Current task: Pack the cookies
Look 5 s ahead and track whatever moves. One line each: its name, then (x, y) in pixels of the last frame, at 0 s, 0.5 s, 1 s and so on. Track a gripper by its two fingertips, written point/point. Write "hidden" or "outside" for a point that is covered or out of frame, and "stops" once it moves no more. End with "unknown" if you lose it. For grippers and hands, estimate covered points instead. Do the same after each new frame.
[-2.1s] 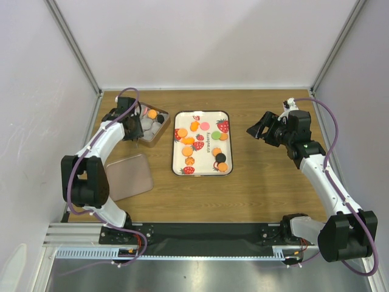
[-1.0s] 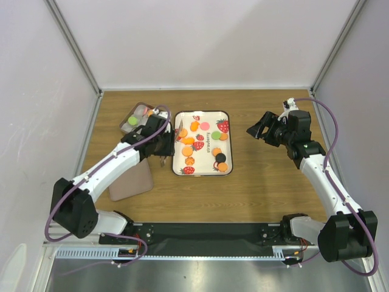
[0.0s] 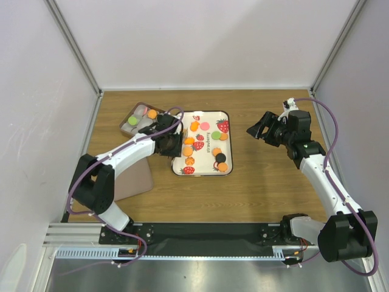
metal tongs: (178, 146) (179, 145) (180, 143) (174, 131) (143, 126) (144, 133) (146, 133) (161, 125) (194, 126) (200, 137) (201, 137)
round orange cookie: (182, 133) hidden hidden hidden hidden hidden hidden hidden hidden (146, 126) (146, 126)
robot's left gripper: (172, 155)/(180, 155) (173, 153)/(181, 154) (176, 151)/(183, 152) (173, 139)/(180, 140) (140, 137)/(147, 136) (141, 142)/(148, 140) (141, 143)/(150, 141) (156, 133)/(165, 132) (188, 138)/(197, 140) (194, 144)/(203, 147) (195, 145)/(203, 147)

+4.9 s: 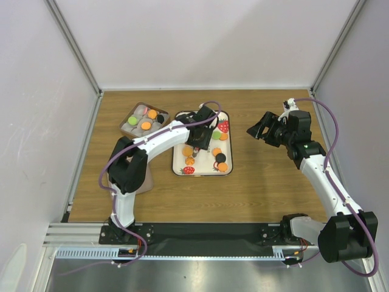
metal tongs: (202, 137) (199, 135) (198, 136) (200, 132) (174, 123) (150, 132) (151, 137) (151, 137) (151, 137) (153, 137) (154, 134)
robot's left gripper: (195, 145)/(204, 148) (193, 144)/(201, 146) (194, 145)/(201, 147) (196, 143)/(202, 144) (179, 130)/(185, 131) (145, 143)/(152, 142) (148, 148)/(155, 147) (150, 147)/(156, 146) (148, 147)/(155, 146) (149, 148)/(157, 146) (149, 144)/(158, 143)

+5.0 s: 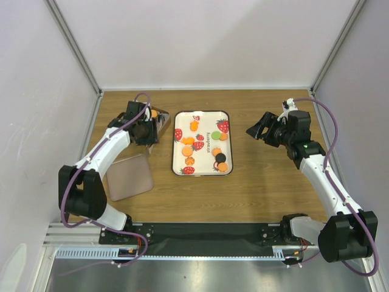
metal tongs: (154, 134) (172, 138) (192, 149) (202, 148) (206, 147) (206, 148) (202, 141) (175, 135) (131, 130) (129, 134) (130, 137)
green sandwich cookie: (216, 135) (216, 135) (216, 135) (216, 135) (216, 135) (216, 135) (210, 127) hidden hidden hidden hidden
robot's left gripper: (149, 143)/(158, 142) (166, 147)/(175, 147) (185, 156)/(193, 158) (198, 153)/(206, 156) (200, 153)/(209, 155) (201, 154)/(209, 156) (200, 153)/(205, 154) (168, 133)/(174, 133) (130, 141)/(137, 139) (129, 145)/(136, 143) (127, 147)/(135, 145)

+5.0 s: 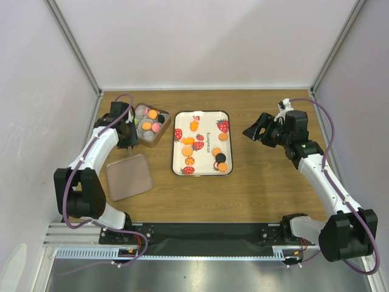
metal tongs: (130, 137) (130, 137) (149, 137) (199, 142) (214, 146) (215, 147) (215, 148) (215, 148) (214, 147) (213, 145) (192, 140)
robot's left gripper: (127, 147)/(135, 145) (126, 147)/(135, 145) (136, 140)/(145, 139) (189, 148)/(197, 150) (207, 152)/(215, 154) (208, 155)/(216, 158) (209, 155)/(217, 158) (209, 156)/(217, 158) (208, 156)/(215, 158) (207, 154)/(214, 157) (202, 147)/(208, 149)

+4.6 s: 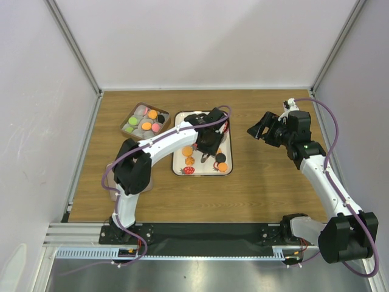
metal tongs: (213, 144) (184, 139) (155, 134) (142, 135) (137, 138) (137, 139) (137, 139) (148, 135) (176, 133) (183, 151) (182, 169)
robot's left gripper: (207, 153)/(213, 155) (201, 144)/(207, 146) (157, 144)/(165, 144) (136, 146)/(144, 146) (133, 151)/(141, 150) (133, 150)/(141, 150) (132, 151)/(141, 150) (137, 145)/(145, 145) (172, 141)/(180, 143) (178, 169)/(186, 171) (177, 178)/(185, 180)

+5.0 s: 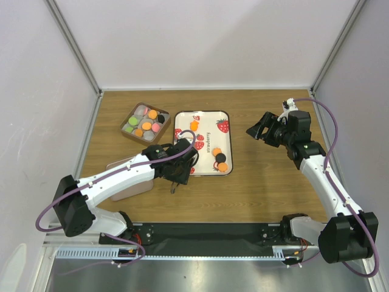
metal tongs: (182, 171) (181, 174) (181, 176) (181, 177) (181, 175) (174, 162) (155, 144) (143, 140) (145, 145) stops
robot's left gripper: (176, 178)/(185, 181) (175, 182)/(184, 184) (176, 182)/(185, 185) (176, 184)/(184, 186) (176, 183)/(183, 185) (176, 174)/(183, 176) (150, 150)/(157, 150) (142, 151)/(148, 150) (143, 156)/(150, 155) stops

